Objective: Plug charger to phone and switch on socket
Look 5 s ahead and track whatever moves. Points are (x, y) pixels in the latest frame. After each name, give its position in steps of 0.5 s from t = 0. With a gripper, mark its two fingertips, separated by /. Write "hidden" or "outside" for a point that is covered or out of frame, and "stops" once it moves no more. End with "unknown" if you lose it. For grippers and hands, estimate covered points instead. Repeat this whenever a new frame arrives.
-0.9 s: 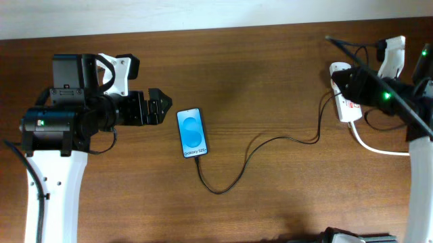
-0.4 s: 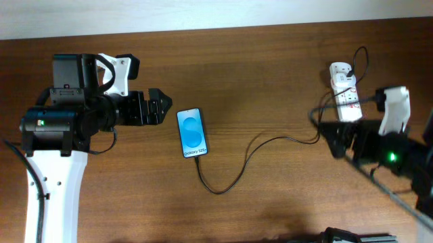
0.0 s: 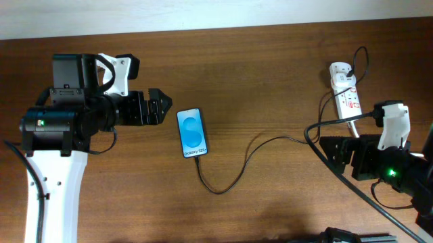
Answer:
robot's left gripper: (137, 102)/(170, 102) (137, 102)/(170, 102) (137, 102)/(170, 102) (137, 102)/(170, 102) (137, 102)/(170, 102) (137, 102)/(170, 102) (133, 106)/(167, 105) (125, 114)/(162, 121) (132, 137)/(169, 152) (129, 150)/(165, 161) (128, 151)/(163, 161)
robot's right gripper: (321, 140)/(358, 138) (323, 147)/(362, 139) (299, 144)/(336, 126) (289, 152)/(325, 136) (288, 154)/(321, 139) stops

